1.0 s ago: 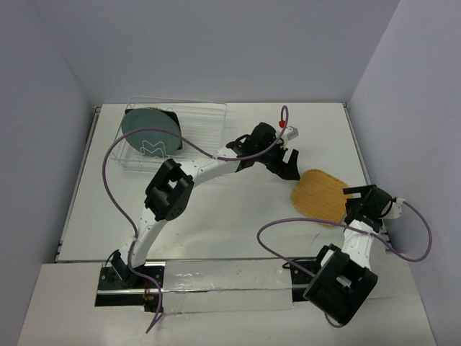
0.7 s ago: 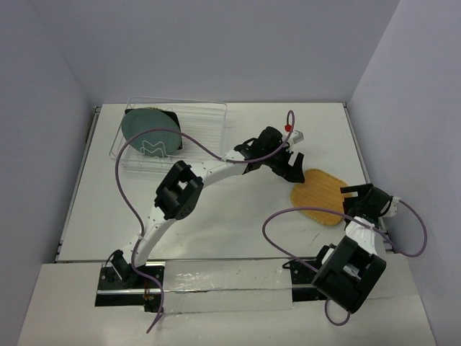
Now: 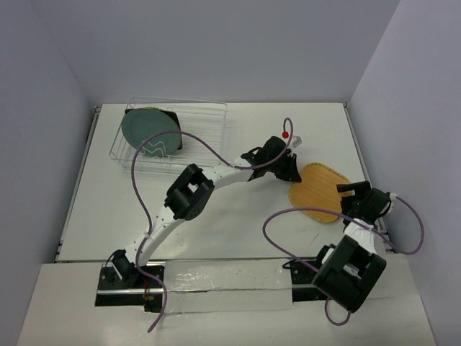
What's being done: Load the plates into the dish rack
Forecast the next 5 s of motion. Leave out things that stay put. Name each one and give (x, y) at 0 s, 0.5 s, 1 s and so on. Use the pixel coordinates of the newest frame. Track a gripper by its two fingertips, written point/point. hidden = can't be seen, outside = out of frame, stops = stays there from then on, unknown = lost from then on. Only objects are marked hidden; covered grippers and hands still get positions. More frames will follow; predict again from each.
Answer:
orange woven square plate: (320, 192) (316, 185) (314, 177) (317, 178) (315, 157) (278, 111) (176, 113) (161, 120) (153, 127) (149, 129) (146, 131)
robot's left gripper: (299, 181)/(299, 181) (296, 176)/(296, 176) (297, 177)/(297, 177) (296, 177)/(296, 177) (275, 163)/(290, 166) (186, 120)/(207, 118) (122, 185)/(137, 165) (118, 191)/(130, 170) stops
robot's right gripper: (338, 185)/(342, 206) (330, 179)/(338, 196) (313, 166)/(320, 177) (328, 180)/(329, 182) (335, 161)/(337, 162) (287, 103)/(289, 101) (182, 106)/(183, 103) (157, 120)/(157, 118) (152, 124)/(153, 122) (151, 124)/(152, 122) (145, 115)/(145, 113)

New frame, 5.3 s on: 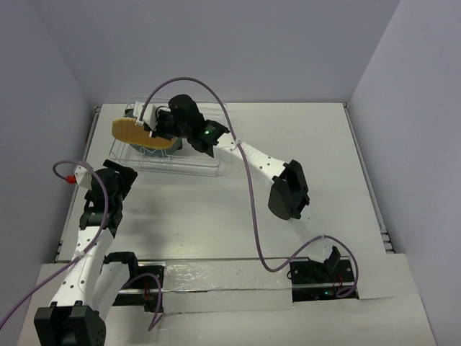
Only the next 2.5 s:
orange woven square plate: (145, 133) (147, 142) (143, 146) (143, 143) stops
robot's left gripper: (117, 189)/(130, 169) (117, 189)/(129, 168) (117, 189)/(129, 168) (117, 189)/(129, 168) (114, 185)/(126, 164) (110, 181)/(122, 159)
robot's right gripper: (148, 126)/(148, 124) (150, 135)/(150, 133) (148, 141)/(150, 133) (142, 128)/(151, 105) (203, 98)/(227, 85) (275, 142)/(296, 148)

